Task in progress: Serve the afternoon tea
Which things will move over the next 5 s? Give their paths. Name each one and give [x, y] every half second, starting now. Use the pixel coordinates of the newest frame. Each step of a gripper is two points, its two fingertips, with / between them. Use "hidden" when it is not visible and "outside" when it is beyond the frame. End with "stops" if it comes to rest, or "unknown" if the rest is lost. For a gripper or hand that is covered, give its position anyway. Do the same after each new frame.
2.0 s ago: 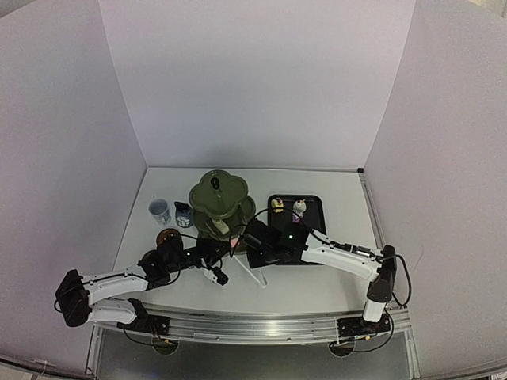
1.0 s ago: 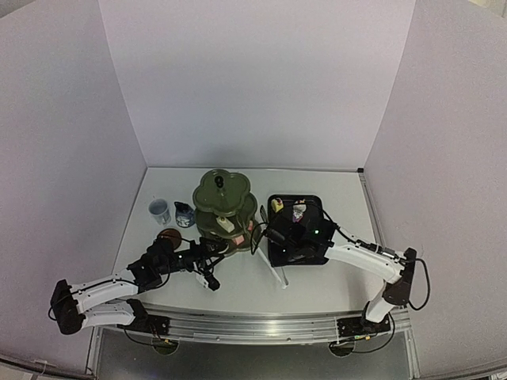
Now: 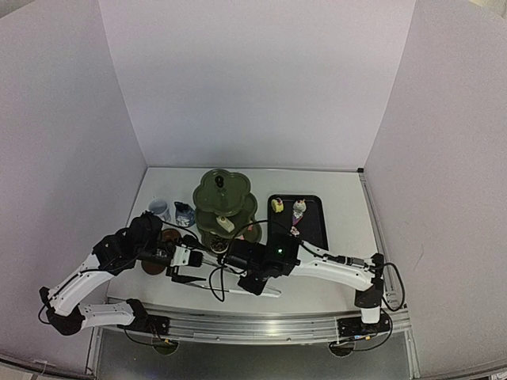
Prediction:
white-handled metal tongs: [231, 279] [227, 281] [223, 284] [220, 288] [220, 296] [218, 299] [217, 295] [217, 293] [218, 292] [231, 290] [262, 284]
left gripper: [210, 250]/[207, 279] [211, 254]/[208, 276] [212, 259]/[209, 273] [210, 266]/[208, 274] [204, 279]/[204, 284] [202, 285]/[203, 289] [201, 283]/[202, 287] [201, 283]/[201, 287] [199, 284]/[200, 287] [198, 274]/[199, 284] [195, 252]/[197, 272]
right gripper: [224, 288]/[227, 268] [223, 290]/[224, 270] [222, 292]/[221, 272] [225, 295]/[223, 276] [235, 302]/[233, 285] [238, 306]/[237, 289] [229, 303]/[228, 288] [226, 300]/[225, 288] [225, 297]/[225, 288] [236, 294]/[237, 287] [265, 289]/[268, 282]

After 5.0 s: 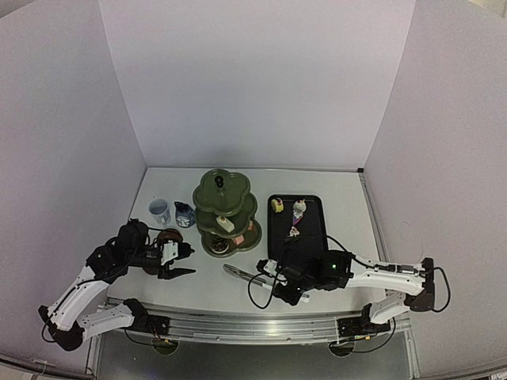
white-handled metal tongs: [265, 283] [283, 265] [295, 260] [291, 249] [293, 252] [300, 255] [303, 257] [305, 259] [306, 258] [305, 257] [305, 253]
left gripper: [195, 250]/[196, 271] [188, 238]/[194, 260] [183, 233]/[191, 255] [181, 235]/[190, 258] [180, 239]/[189, 263] [178, 240]/[188, 264] stops
right gripper: [267, 288]/[270, 282] [281, 267]/[287, 263] [291, 259]/[299, 258] [287, 246]/[295, 246] [288, 249]/[297, 249] [295, 253]/[305, 251] [298, 257]/[307, 254] [299, 259]/[309, 256] [300, 258]/[310, 255] [300, 256]/[308, 253] [300, 252]/[308, 250]

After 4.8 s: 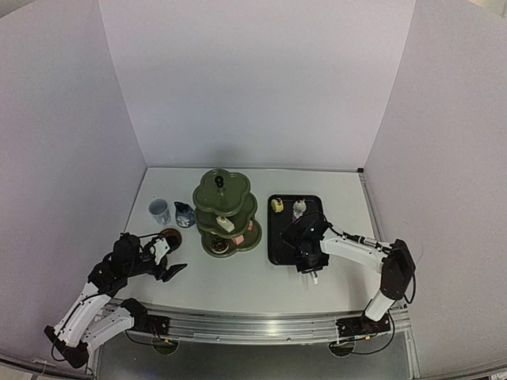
white-handled metal tongs: [304, 256] [306, 249] [274, 268] [246, 276] [217, 257] [216, 245] [221, 243] [222, 243] [223, 243] [224, 244] [226, 248]
chocolate cake slice: hidden [292, 224] [249, 246] [214, 254] [192, 230] [200, 217] [208, 215] stops
left gripper: [177, 241]/[187, 264] [171, 234]/[182, 257] [163, 229]/[175, 252] [157, 225]/[170, 248] stops
right gripper: [299, 254]/[307, 252] [302, 249]/[309, 246] [273, 270]/[278, 266] [245, 280]/[250, 274] [215, 263]/[221, 257] [214, 249]/[221, 245] [217, 245]/[224, 241] [217, 245]/[225, 241] [218, 245]/[227, 241] [219, 245]/[228, 241] [222, 251]/[231, 246]

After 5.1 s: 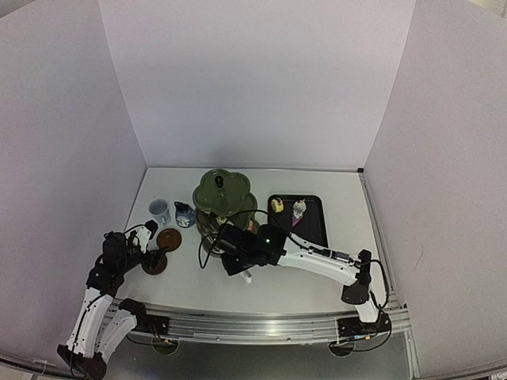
white-handled metal tongs: [226, 249] [247, 257] [281, 245] [302, 237] [298, 239] [298, 239] [305, 220] [281, 210] [258, 207] [256, 210] [261, 212]
purple cake slice: [297, 218] [297, 218] hidden hidden hidden hidden [297, 176] [262, 177] [231, 176] [230, 182] [229, 184]
right gripper: [223, 253]/[231, 247] [246, 261]/[253, 255] [278, 245]/[287, 242] [297, 233]/[307, 233] [293, 235]/[303, 235] [295, 234]/[302, 234] [302, 221]/[310, 219] [280, 216]/[287, 212] [258, 214]/[264, 208] [255, 215]/[262, 210] [258, 216]/[266, 209]

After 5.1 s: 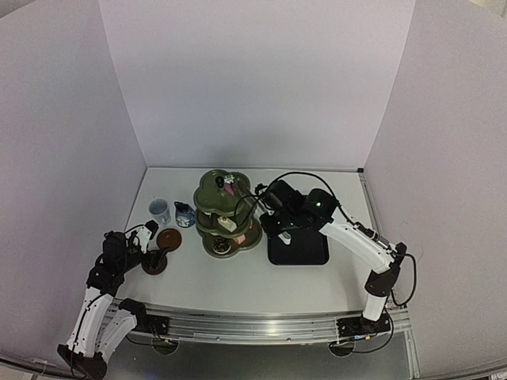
white-handled metal tongs: [262, 212] [298, 197] [316, 204] [312, 225] [306, 233] stops
right gripper: [259, 216]/[268, 209] [296, 204]/[306, 200] [312, 209]/[322, 205] [307, 223]/[316, 220] [299, 222]/[309, 220] [296, 222]/[307, 220] [299, 228]/[309, 226] [298, 226]/[306, 224] stops

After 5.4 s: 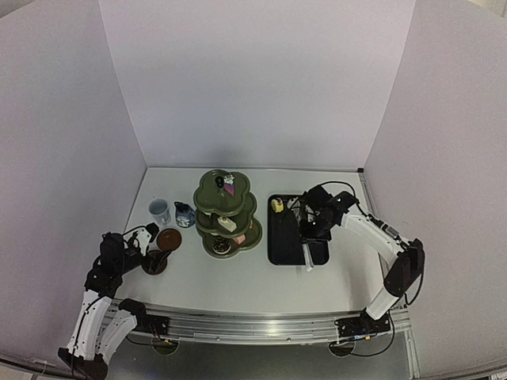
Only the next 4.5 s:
white-handled metal tongs: [305, 234] [286, 269] [273, 269] [272, 271] [273, 268] [275, 265] [276, 262] [276, 261] [277, 262] [298, 258]
left gripper: [158, 227]/[171, 251] [175, 226]/[182, 256] [228, 240]/[244, 259] [252, 243]/[266, 257] [254, 245]/[264, 255] [255, 247]/[261, 254] [255, 249]/[259, 253] [255, 249]/[259, 253] [250, 244]/[258, 251] [230, 226]/[251, 231]
right gripper: [300, 223]/[310, 222] [281, 258]/[292, 252] [267, 260]/[282, 253] [265, 261]/[280, 253] [265, 263]/[281, 253] [265, 265]/[283, 253] [265, 267]/[284, 253] [265, 266]/[284, 253] [267, 267]/[285, 254] [293, 260]/[310, 247]

